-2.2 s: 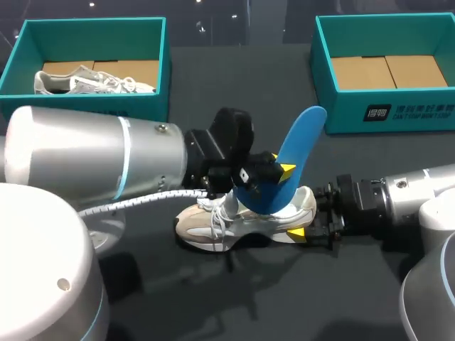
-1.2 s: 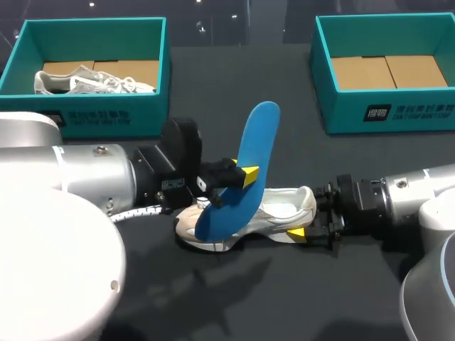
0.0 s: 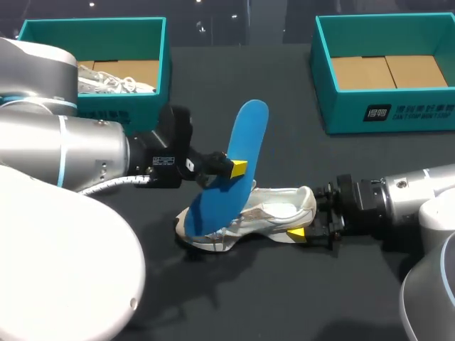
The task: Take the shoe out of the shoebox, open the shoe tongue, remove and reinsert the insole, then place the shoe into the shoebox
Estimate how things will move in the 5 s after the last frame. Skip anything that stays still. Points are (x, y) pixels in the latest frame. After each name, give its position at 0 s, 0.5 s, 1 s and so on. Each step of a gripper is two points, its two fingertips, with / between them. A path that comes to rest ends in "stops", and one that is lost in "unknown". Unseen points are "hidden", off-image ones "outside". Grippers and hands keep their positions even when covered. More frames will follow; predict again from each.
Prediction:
blue and black insole: (229, 174) (232, 182) (231, 185) (226, 183) (237, 181) (247, 179) (253, 180) (258, 180) (259, 178) (254, 176) (246, 173)
robot's left gripper: (243, 166)/(244, 167) (248, 171)/(250, 172) (249, 172)/(251, 173) (242, 168)/(244, 168) (244, 164)/(246, 165) (264, 164)/(266, 164) (268, 166)/(270, 167) (279, 167)/(281, 168) (280, 168)/(281, 169) (272, 168)/(272, 168) (262, 168)/(262, 168)

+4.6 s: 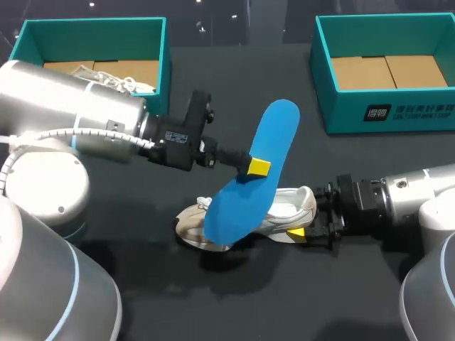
blue and black insole: (252, 175) (244, 172) (223, 174) (215, 179) stops
robot's left gripper: (268, 169)/(269, 170) (257, 165)/(258, 166) (233, 168)/(234, 169) (224, 174)/(225, 175) stops
robot's right gripper: (288, 234)/(286, 206) (288, 234)/(286, 206) (288, 234)/(286, 206) (288, 234)/(286, 206) (288, 234)/(286, 206) (289, 234)/(288, 203) (299, 229)/(298, 197) (301, 222)/(302, 189) (302, 219)/(303, 186) stops

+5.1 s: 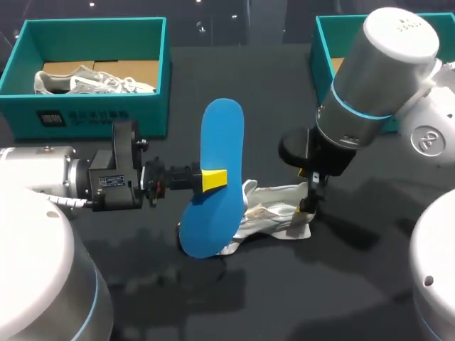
white and beige sneaker: (247, 219) (247, 219) (247, 219) (247, 219) (248, 213) (249, 207) (250, 204) (253, 205) (255, 209) (254, 212) (252, 214)
robot's right gripper: (301, 216)/(303, 182) (295, 200)/(296, 167) (281, 205)/(284, 173) (277, 210)/(278, 183) (276, 206)/(276, 200) (281, 199)/(281, 198) (284, 198)/(284, 196) (280, 214)/(282, 213) (284, 217)/(286, 217) (271, 227)/(273, 228) (271, 235)/(273, 235)

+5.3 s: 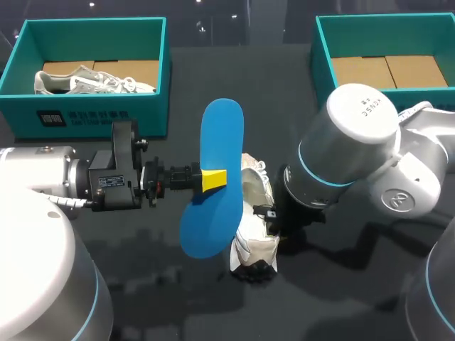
blue and black insole: (215, 180) (215, 180) (214, 175) (212, 151) (224, 151) (222, 149) (227, 150) (237, 151) (251, 152) (257, 154) (262, 154)
robot's left gripper: (225, 176)/(225, 177) (225, 176)/(225, 177) (225, 176)/(226, 177) (218, 153)/(219, 156) (227, 154)/(227, 157) (231, 156)/(232, 159) (234, 164)/(234, 166) (246, 163)/(246, 164) (260, 164)/(260, 165) (266, 164)/(266, 166) (270, 163)/(270, 165)
robot's right gripper: (270, 239)/(272, 239) (254, 234)/(279, 237) (264, 222)/(300, 231) (273, 196)/(302, 214) (281, 181)/(302, 204) (290, 171)/(306, 197) (286, 152)/(300, 181) (283, 140)/(291, 170) (275, 144)/(278, 163) (266, 144)/(267, 158) (261, 146)/(261, 155)

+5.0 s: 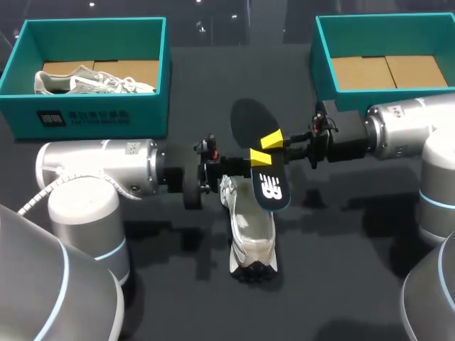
blue and black insole: (262, 154) (260, 150) (260, 156) (257, 162) (255, 166) stops
robot's left gripper: (270, 163)/(270, 165) (270, 161)/(270, 164) (241, 140)/(236, 166) (216, 136)/(203, 166) (211, 105)/(191, 137) (228, 85)/(196, 116) (260, 81)/(220, 106) (259, 98)/(212, 109) (261, 105)/(214, 108) (272, 102)/(224, 107) (241, 118)/(197, 130)
robot's right gripper: (261, 146)/(261, 156) (258, 149)/(258, 150) (259, 155)/(258, 157) (253, 164)/(253, 165) stops

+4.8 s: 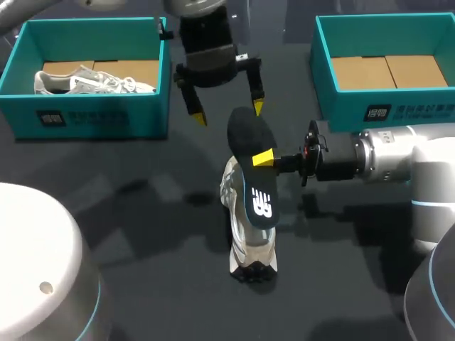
blue and black insole: (255, 166) (255, 166) (255, 166) (255, 166) (255, 166) (254, 165) (252, 165) (249, 165) (248, 164) (248, 163) (236, 168)
robot's left gripper: (253, 113)/(208, 124) (225, 117)/(187, 137) (212, 129)/(186, 150) (208, 128)/(193, 154) (220, 129)/(208, 157) (232, 135)/(223, 167) (239, 143)/(235, 158) (243, 143)/(241, 155) (248, 145)/(247, 152) (250, 147)/(250, 149) (239, 151)/(238, 153)
robot's right gripper: (252, 164)/(252, 165) (252, 163)/(252, 165) (252, 163)/(252, 165) (252, 163)/(252, 165) (252, 163)/(252, 165) (252, 163)/(252, 164) (249, 162)/(249, 163) (246, 162)/(246, 164) (244, 161)/(243, 163) (245, 160)/(245, 161) (263, 150)/(263, 165)

